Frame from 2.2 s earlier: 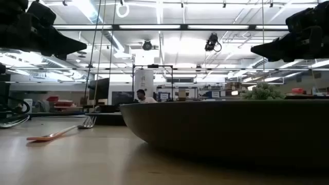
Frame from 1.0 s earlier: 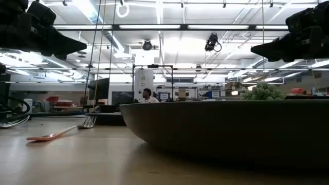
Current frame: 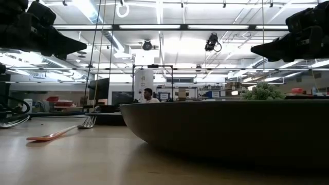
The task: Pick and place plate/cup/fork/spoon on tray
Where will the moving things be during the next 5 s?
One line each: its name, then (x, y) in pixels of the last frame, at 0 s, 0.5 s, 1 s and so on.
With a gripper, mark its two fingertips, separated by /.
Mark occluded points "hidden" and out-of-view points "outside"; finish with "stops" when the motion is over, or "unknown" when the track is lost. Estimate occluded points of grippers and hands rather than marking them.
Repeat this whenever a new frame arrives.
robot's right gripper: (253, 49)/(251, 50) (253, 49)/(251, 50) (253, 49)/(251, 50) (253, 49)/(251, 50) (253, 49)/(251, 50) (253, 49)/(251, 50) (253, 49)/(251, 50) (254, 30)/(252, 34) (254, 22)/(252, 27) (248, 39)/(246, 44) (269, 35)/(269, 38)

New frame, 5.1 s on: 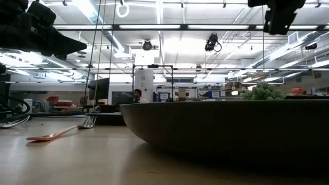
gold textured cup: hidden hidden hidden hidden hidden hidden hidden (324, 76) (288, 70) (256, 78) (228, 90)
robot's right gripper: (275, 30)/(274, 32) outside outside outside outside outside outside outside (280, 64)/(279, 64) (249, 75)/(249, 76) (224, 84)/(224, 84)

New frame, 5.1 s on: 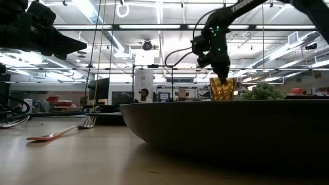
gold textured cup: (222, 92) (221, 99) stops
robot's right gripper: (222, 87)/(222, 87) (222, 96)/(222, 96) (222, 96)/(222, 96) (216, 85)/(217, 85) (181, 70)/(180, 72) (191, 73)/(191, 78) (213, 90)/(210, 96) (207, 101)/(203, 105) (209, 111)/(205, 114) (211, 112)/(208, 115) (210, 113)/(210, 113)

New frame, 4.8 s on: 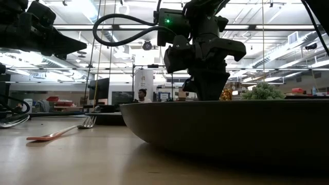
dark round plate: (240, 132) (241, 131) (224, 101) (214, 90) (211, 97) (208, 104) (214, 109) (212, 113) stops
robot's left gripper: (87, 47)/(86, 47) (87, 47)/(86, 47) (87, 47)/(86, 47) (87, 47)/(86, 47) (87, 47)/(86, 47) (87, 47)/(86, 47) (87, 47)/(86, 47) (87, 47)/(86, 47) (87, 47)/(86, 47) (87, 47)/(86, 47) (87, 40)/(87, 39)
robot's right gripper: (211, 113)/(209, 114) (209, 113)/(208, 113) (192, 89)/(192, 89) (188, 89)/(188, 89) (188, 93)/(188, 93) (189, 96)/(189, 96) (194, 103)/(193, 103) (190, 102)/(189, 102) (186, 102)/(185, 101) (168, 94)/(167, 93) (165, 78)/(165, 78)

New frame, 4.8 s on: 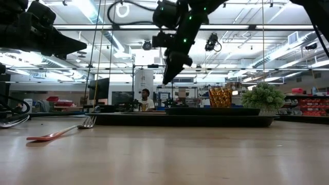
robot's left gripper: (87, 47)/(86, 47) (87, 37)/(87, 36) (87, 33)/(87, 32) (82, 44)/(82, 43) (77, 51)/(77, 50) (86, 28)/(86, 27) (75, 69)/(76, 68) (67, 110)/(78, 104) (72, 91)/(81, 88) (69, 105)/(79, 106) (71, 115)/(81, 117)
robot's right gripper: (164, 84)/(164, 83) (163, 76)/(162, 76) (179, 86)/(179, 85) (191, 63)/(191, 62) (192, 39)/(191, 39) (194, 44)/(193, 44) (195, 41)/(194, 41) (195, 40)/(194, 40) (197, 45)/(196, 46) (196, 43)/(194, 43) (195, 42)/(194, 43)

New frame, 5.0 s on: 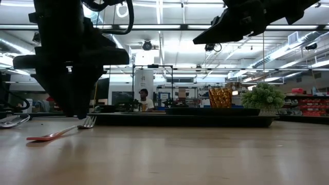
fork with orange handle: (64, 131) (64, 131) (64, 131) (60, 129) (91, 114) (130, 95) (135, 105) (141, 112) (144, 113) (146, 113) (152, 113)
robot's left gripper: (71, 115)/(81, 117) (67, 124)/(78, 126) (64, 129)/(72, 132) (66, 131)/(66, 131) (91, 96)/(92, 96) (139, 88)/(140, 88) (145, 100)/(145, 100) (146, 113)/(146, 113) (145, 113)/(146, 113) (150, 111)/(151, 110) (158, 106)/(158, 106)
robot's right gripper: (195, 42)/(194, 43) (195, 41)/(194, 42) (195, 41)/(194, 41) (195, 41)/(194, 41) (195, 41)/(194, 41) (195, 41)/(194, 41) (195, 41)/(194, 41) (194, 38)/(193, 39) (197, 35)/(195, 36) (204, 43)/(201, 44) (206, 43)/(203, 43)

